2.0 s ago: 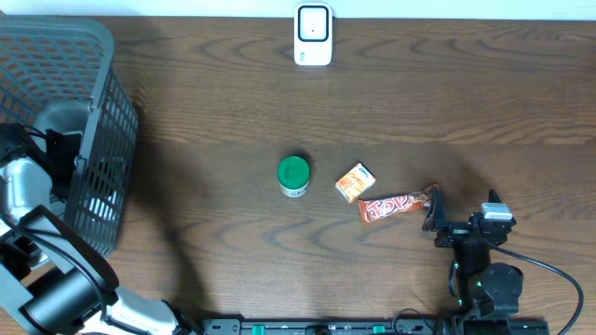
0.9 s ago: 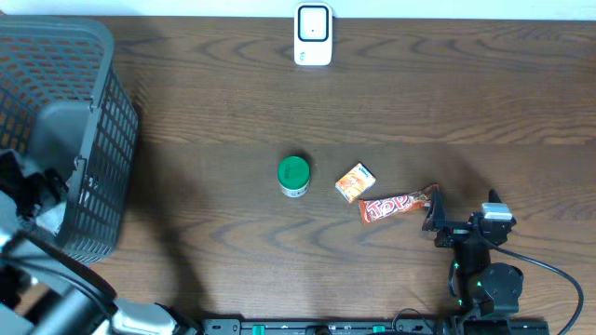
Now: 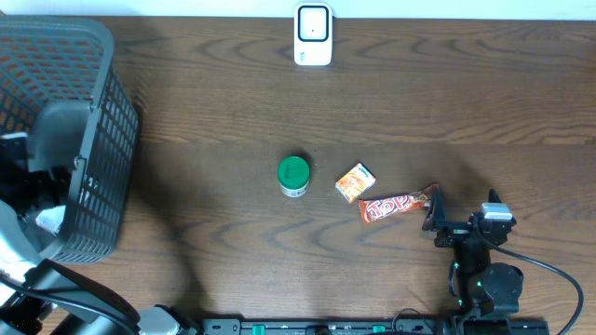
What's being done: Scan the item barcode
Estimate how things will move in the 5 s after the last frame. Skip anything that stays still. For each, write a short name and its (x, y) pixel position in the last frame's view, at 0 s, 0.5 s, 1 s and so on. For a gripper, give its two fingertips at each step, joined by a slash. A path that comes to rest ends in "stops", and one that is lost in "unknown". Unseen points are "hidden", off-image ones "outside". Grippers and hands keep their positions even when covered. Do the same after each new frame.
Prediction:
white and green box: (65, 212) (65, 212) (65, 212) (65, 212) (63, 201) (58, 174) (50, 142) (98, 121) (207, 133) (235, 153) (238, 161)
robot's left gripper: (22, 188)/(72, 180) (45, 190)/(89, 198) (56, 192)/(96, 201) (55, 189)/(95, 198) (66, 192)/(85, 196) (68, 189)/(86, 193) (40, 137)/(64, 145) (83, 104)/(110, 124) (217, 111)/(229, 133) (240, 138)/(248, 154) (239, 151)/(255, 179)

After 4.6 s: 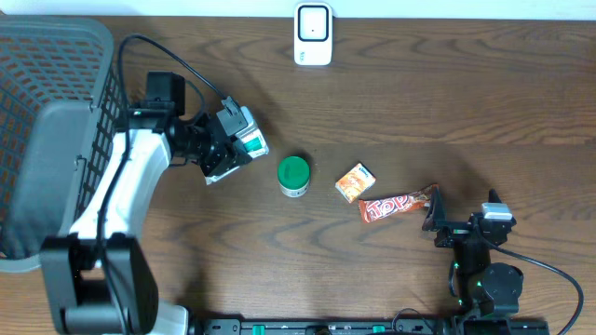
white and green box: (237, 157) (238, 162) (239, 167) stops
robot's left gripper: (240, 142)/(248, 158) (238, 150)/(254, 179) (226, 137)/(251, 164) (182, 96)/(233, 132) outside/(82, 105) outside/(59, 129) outside/(85, 165) (34, 179)/(123, 175) (4, 223)/(106, 206) (12, 220)/(110, 206) (17, 219)/(113, 206)
robot's right gripper: (436, 187)/(488, 189) (436, 187)/(488, 189) (437, 187)/(488, 189) (436, 187)/(488, 189) (432, 188)/(481, 188) (401, 199)/(433, 197) (398, 182)/(434, 190) (309, 175)/(352, 162) (278, 198)/(320, 190) (276, 164)/(324, 165) (276, 167)/(322, 167)

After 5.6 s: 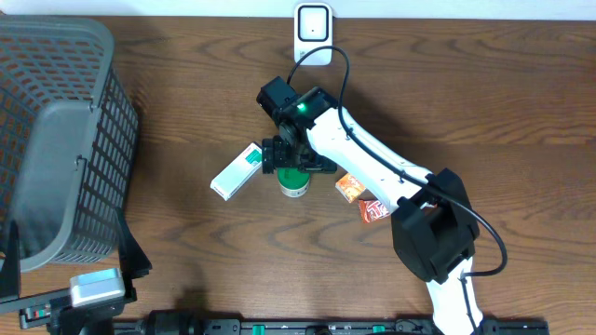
white jar with green lid: (293, 176) (293, 176) (293, 176) (301, 188) (312, 187) (316, 181) (316, 169) (310, 128) (305, 96) hidden hidden
robot's left gripper: (18, 219)/(114, 207) (18, 219)/(114, 207) (20, 219)/(116, 207) (28, 218)/(120, 209) (84, 236)/(154, 244) (108, 270)/(167, 285) stops
robot's right gripper: (273, 169)/(317, 170) (272, 180)/(315, 179) (276, 184)/(312, 183) (285, 192)/(312, 191) (297, 194)/(326, 192) (292, 189)/(320, 190) (298, 183)/(326, 185) (300, 176)/(327, 178) (291, 66)/(316, 65) (296, 15)/(322, 14) (301, 19)/(327, 17)

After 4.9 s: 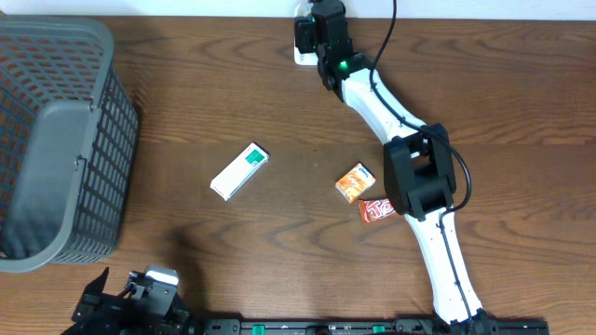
white jar with green lid: hidden hidden hidden (585, 160) (586, 168) (588, 179) (590, 189) (591, 185) stops
robot's right gripper: (300, 17)/(325, 15) (335, 22)/(364, 19) (488, 73)/(526, 81) (579, 136)/outside (578, 184)/outside (594, 175)/outside (590, 177)/outside outside (530, 82)/(574, 109) (337, 134)/(370, 112) (329, 180)/(357, 156)

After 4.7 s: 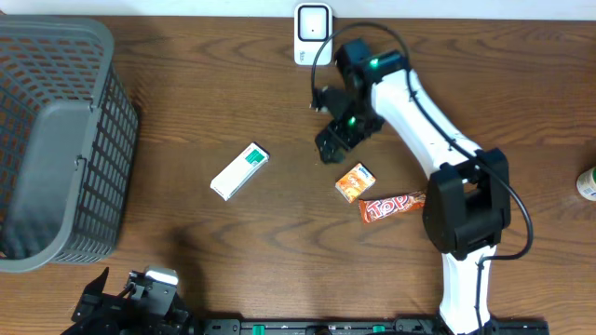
small orange packet: (355, 182) (355, 182) (355, 182) (358, 183) (359, 183) (359, 183) (356, 189) (354, 195) (349, 195) stops
robot's right gripper: (325, 161)/(353, 136) (331, 184)/(360, 162) (333, 187)/(364, 164) (342, 192)/(371, 172) (340, 193)/(371, 173) (337, 194)/(370, 174) (339, 196)/(365, 180) (338, 201)/(365, 189) (335, 200)/(363, 190) (324, 185)/(364, 175) (326, 204)/(365, 191)

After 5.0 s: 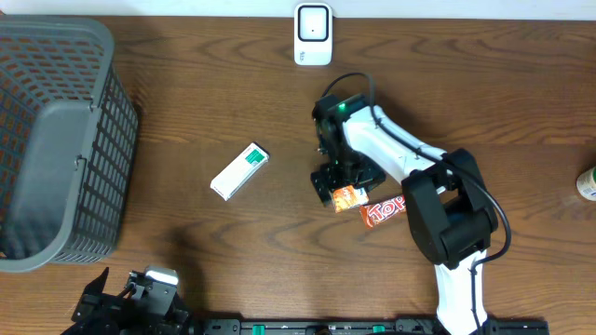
small orange packet: (348, 195) (346, 197) (345, 200) (343, 202) (332, 199) hidden hidden (316, 11) (336, 26) (370, 52) (405, 77)
robot's right gripper: (326, 204)/(365, 191) (327, 207)/(359, 196) (333, 209)/(357, 201) (330, 211)/(356, 203) (316, 206)/(343, 201) (300, 119)/(323, 115) (299, 20)/(327, 18) (310, 22)/(335, 23) (304, 17)/(329, 17) (307, 38)/(330, 35) (380, 74)/(406, 69)

